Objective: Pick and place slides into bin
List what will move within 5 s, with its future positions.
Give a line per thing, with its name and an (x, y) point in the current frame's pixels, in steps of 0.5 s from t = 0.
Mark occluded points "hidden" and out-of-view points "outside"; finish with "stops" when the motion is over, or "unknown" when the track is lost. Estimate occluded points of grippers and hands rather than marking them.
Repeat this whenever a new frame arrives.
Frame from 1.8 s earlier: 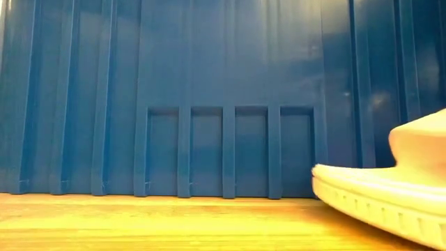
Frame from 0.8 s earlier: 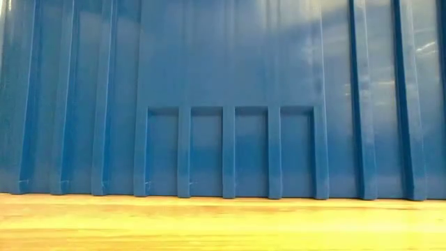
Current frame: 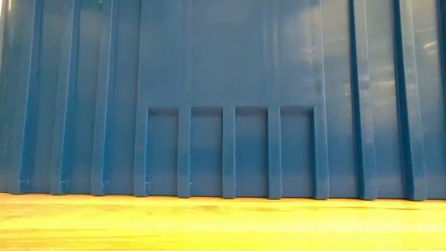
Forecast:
blue plastic bin: (227, 98) (227, 98) (227, 98) (227, 98) (226, 98) (217, 99) stops

